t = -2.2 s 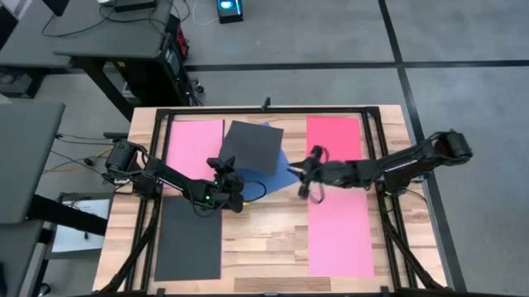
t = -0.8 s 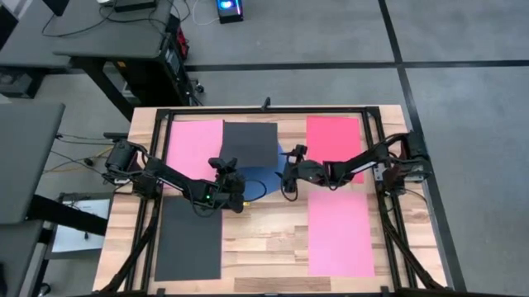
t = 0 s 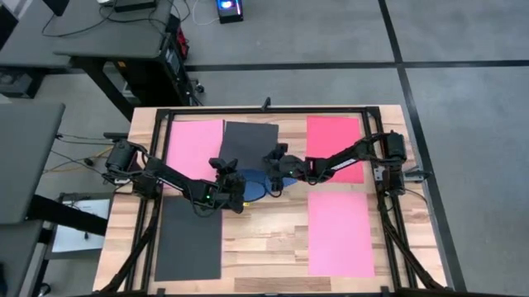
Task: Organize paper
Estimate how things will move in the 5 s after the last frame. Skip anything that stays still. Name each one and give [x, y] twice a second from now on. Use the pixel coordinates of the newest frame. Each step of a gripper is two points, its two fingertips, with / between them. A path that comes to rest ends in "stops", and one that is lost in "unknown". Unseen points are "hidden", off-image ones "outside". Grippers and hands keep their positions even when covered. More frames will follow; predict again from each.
black paper sheet: [250, 146] [250, 148] [251, 153] [245, 151] [243, 156] [250, 163] [256, 168] [258, 171] [260, 184] [262, 203] [269, 218]
robot's left gripper: [238, 160]/[238, 160] [238, 160]/[238, 160] [247, 160]/[247, 160] [240, 158]/[240, 158] [240, 162]/[240, 162] [240, 162]/[240, 162] [244, 167]/[244, 167] [245, 170]/[246, 170] [244, 171]/[249, 181] [231, 171]/[237, 181] [240, 180]/[243, 190]
robot's right gripper: [262, 167]/[263, 160] [263, 163]/[263, 163] [264, 160]/[264, 160] [270, 165]/[270, 165] [269, 167]/[269, 167] [266, 174]/[268, 164] [264, 171]/[265, 163] [264, 170]/[264, 170] [266, 170]/[266, 170] [273, 209]/[273, 209] [270, 239]/[270, 239]

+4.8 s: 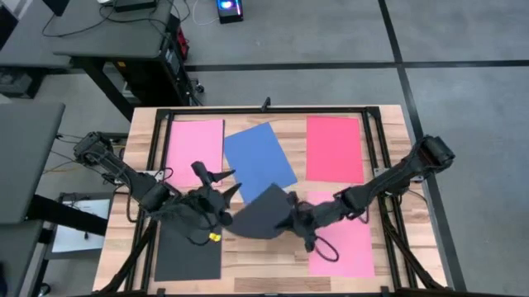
black paper sheet: [264, 214] [262, 230] [265, 232] [268, 232] [270, 232] [269, 238] [264, 238] [266, 237] [270, 239] stops
robot's left gripper: [238, 174]/[243, 185] [239, 191]/[241, 202] [246, 227]/[245, 237] [249, 232]/[248, 241] [244, 236]/[244, 245] [244, 238]/[243, 246] [243, 226]/[243, 235] [236, 211]/[236, 221] [240, 197]/[242, 207] [245, 186]/[246, 195] [237, 167]/[239, 176]
robot's right gripper: [274, 232]/[274, 232] [268, 256]/[268, 256] [275, 257]/[275, 257] [275, 257]/[275, 257] [280, 266]/[275, 254] [281, 268]/[279, 252] [275, 238]/[280, 225] [280, 237]/[282, 223] [285, 235]/[284, 221] [276, 208]/[274, 193] [266, 167]/[263, 156]

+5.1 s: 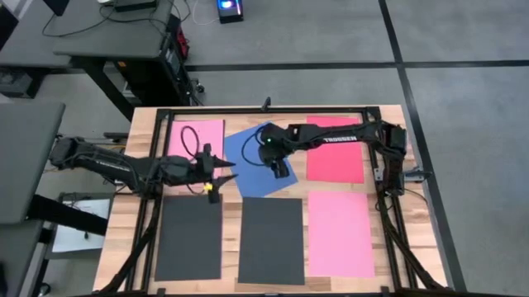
black paper sheet: [272, 240] [272, 240] [272, 240] [272, 240] [272, 240] [272, 240] [273, 238] [274, 233] [275, 228] stops
blue paper sheet: [259, 161] [260, 160] [266, 146] stops
robot's left gripper: [236, 162]/[237, 171] [236, 157]/[238, 165] [236, 153]/[238, 161] [236, 153]/[238, 161] [236, 154]/[238, 162] [236, 156]/[238, 164] [242, 164]/[244, 172] [242, 166]/[244, 174] [242, 166]/[244, 174] [229, 168]/[231, 175] [214, 171]/[218, 177]
robot's right gripper: [267, 170]/[264, 159] [270, 170]/[269, 161] [274, 159]/[276, 151] [274, 159]/[277, 151] [272, 169]/[272, 160] [272, 216]/[270, 207] [276, 225]/[274, 217] [279, 215]/[277, 208] [279, 212]/[277, 205] [265, 212]/[263, 204] [242, 194]/[241, 186]

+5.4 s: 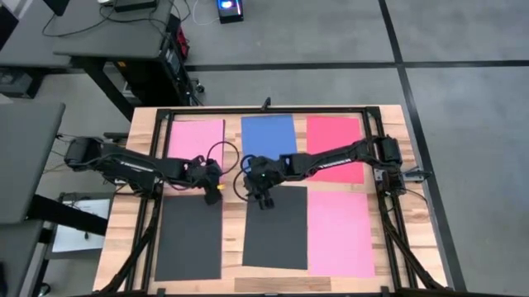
robot's left gripper: [218, 177]/[221, 185] [219, 178]/[223, 188] [216, 175]/[219, 185] [218, 178]/[220, 188] [218, 177]/[220, 187] [217, 173]/[219, 183] [219, 173]/[222, 183] [221, 174]/[226, 183] [213, 166]/[219, 175] [212, 165]/[217, 173] [215, 171]/[215, 171]

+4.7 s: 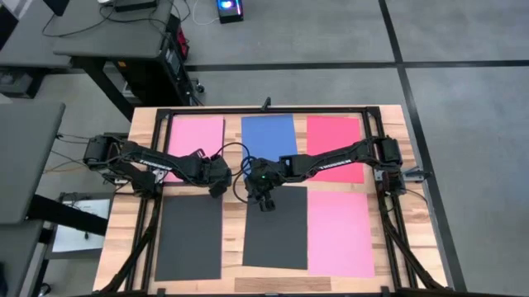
robot's right gripper: [247, 197]/[245, 189] [244, 191]/[243, 183] [232, 179]/[231, 169] [220, 176]/[218, 165] [218, 170]/[216, 158] [219, 169]/[217, 158] [226, 162]/[225, 150] [226, 163]/[224, 152] [219, 172]/[216, 161] stops

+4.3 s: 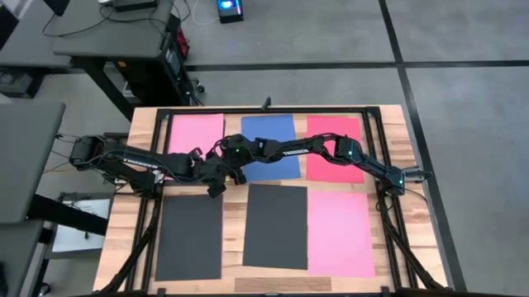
robot's right gripper: [220, 175]/[216, 164] [219, 176]/[215, 164] [221, 176]/[217, 165] [218, 176]/[215, 165] [220, 176]/[216, 166] [224, 174]/[221, 163] [224, 175]/[220, 164] [229, 175]/[225, 164] stops

